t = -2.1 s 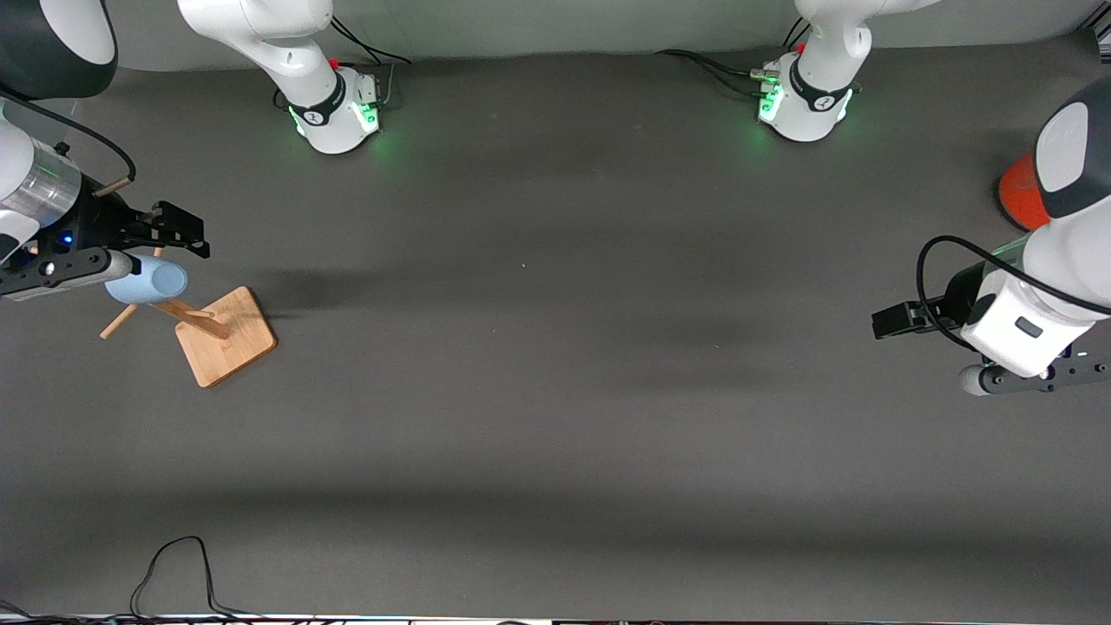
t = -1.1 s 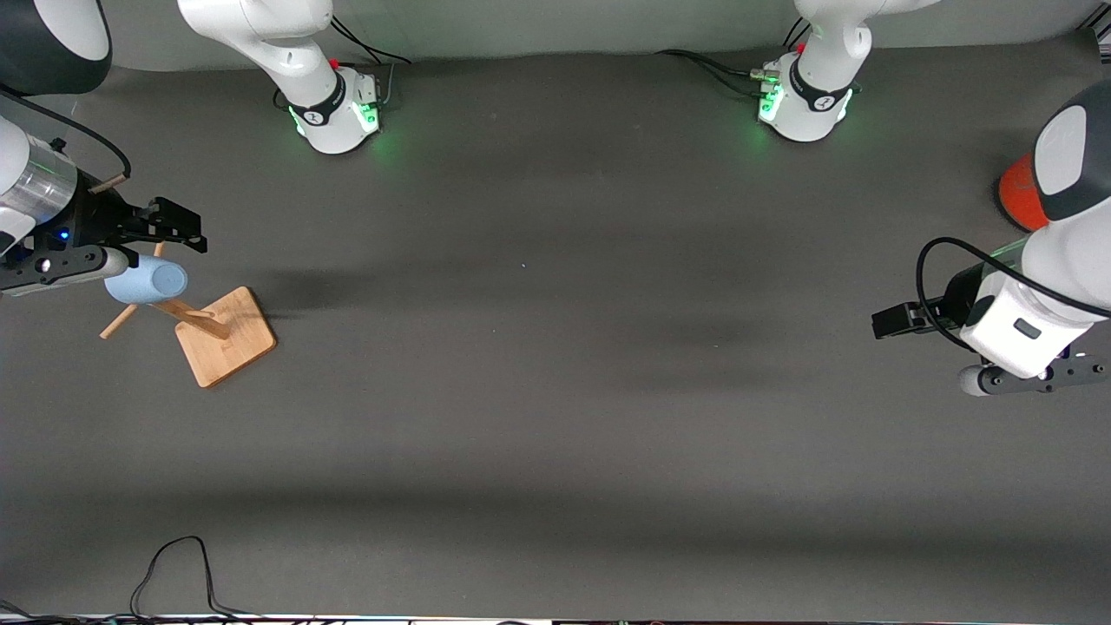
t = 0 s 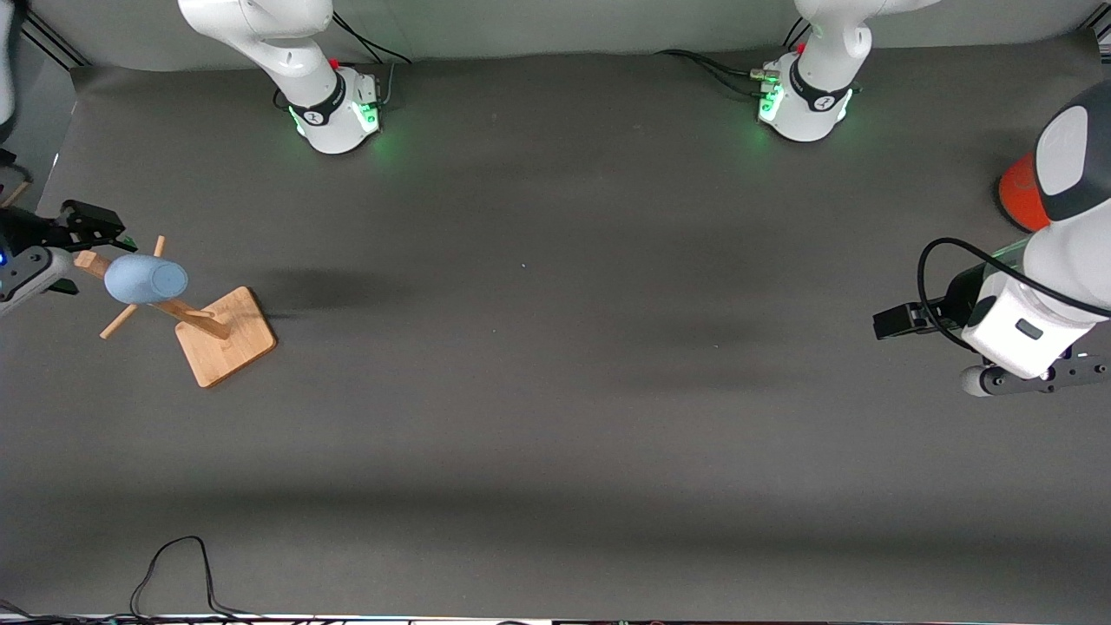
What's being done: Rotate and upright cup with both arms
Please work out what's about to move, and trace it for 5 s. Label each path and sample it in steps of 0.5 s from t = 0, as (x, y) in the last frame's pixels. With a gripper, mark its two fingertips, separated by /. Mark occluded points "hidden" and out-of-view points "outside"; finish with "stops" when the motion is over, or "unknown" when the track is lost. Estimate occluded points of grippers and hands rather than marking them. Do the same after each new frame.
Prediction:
light blue cup: (146, 279) (146, 279) (146, 279) (146, 279) (146, 280) (150, 281) (176, 278) (222, 275) (330, 302) (434, 325) (528, 330)
robot's right gripper: (79, 287)/(131, 247) (96, 299)/(125, 246) (126, 307)/(142, 251) (147, 310)/(157, 255) (170, 302)/(177, 257) (164, 302)/(171, 259) (166, 298)/(177, 253) (235, 295)/(253, 251) (336, 319)/(366, 284) (451, 363)/(482, 338) (569, 347)/(603, 329)

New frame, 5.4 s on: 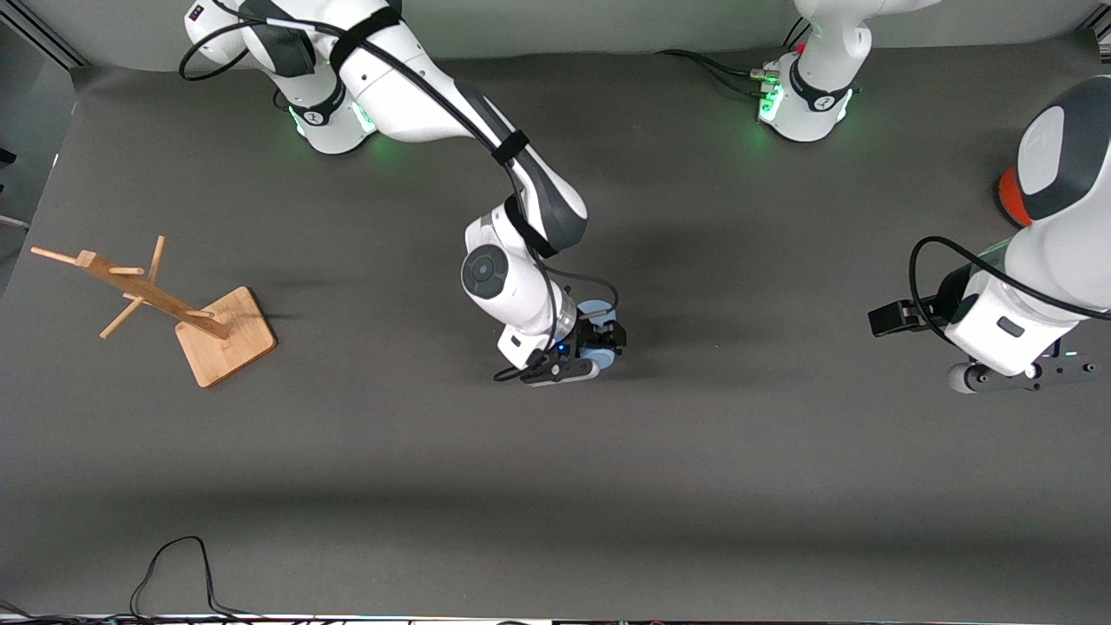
light blue cup: (597, 333) (610, 333) (622, 337) stops
robot's left gripper: (878, 329)/(947, 321) (874, 328)/(943, 320) (872, 326)/(941, 319) (852, 322)/(918, 316) (809, 345)/(858, 333) (739, 358)/(768, 321) (672, 348)/(692, 316) (658, 346)/(675, 318) (641, 343)/(657, 317) (632, 338)/(643, 319) (631, 337)/(635, 331)
robot's right gripper: (582, 356)/(617, 350) (599, 344)/(627, 356) (600, 343)/(628, 362) (577, 348)/(611, 369) (470, 349)/(517, 353) (303, 338)/(360, 328) (181, 288)/(247, 277) (127, 264)/(194, 253) (148, 265)/(213, 252) (146, 259)/(210, 245) (145, 235)/(211, 219)

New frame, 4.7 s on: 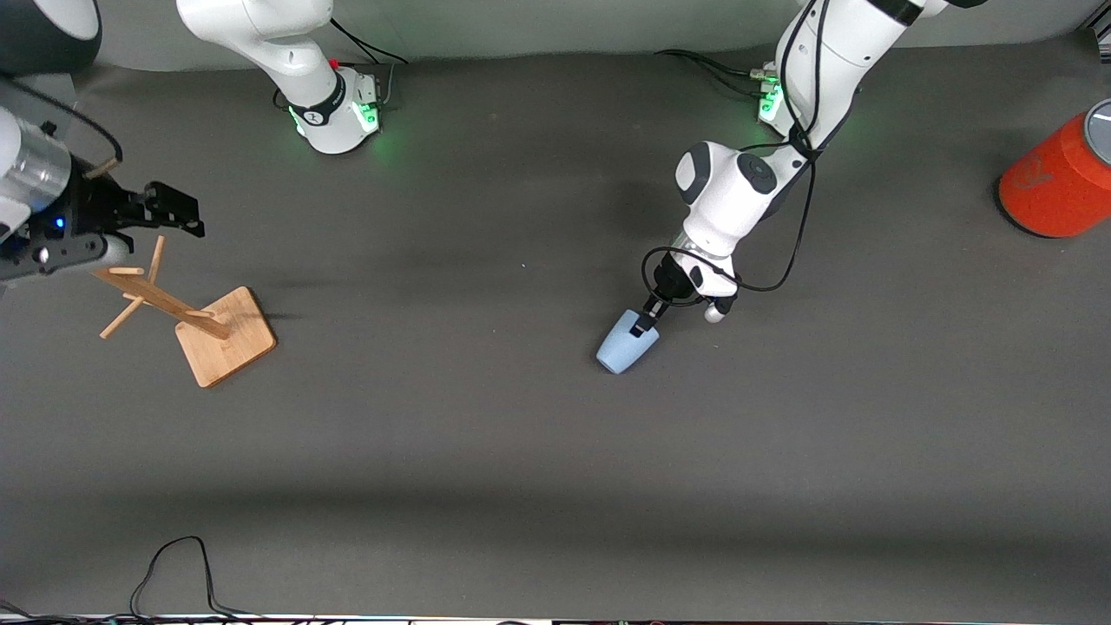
light blue cup: (628, 340) (619, 329) (610, 281) (614, 269) (614, 278) (600, 286) (595, 293) stops
robot's left gripper: (633, 335)/(639, 325) (622, 333)/(625, 329) (600, 283)/(602, 282) (622, 256)/(625, 254) (608, 293)/(610, 291) (581, 293)/(583, 291) (579, 303)/(596, 293) (592, 320)/(634, 292) (692, 346)/(748, 323) (841, 333)/(912, 333) (883, 319)/(953, 328)

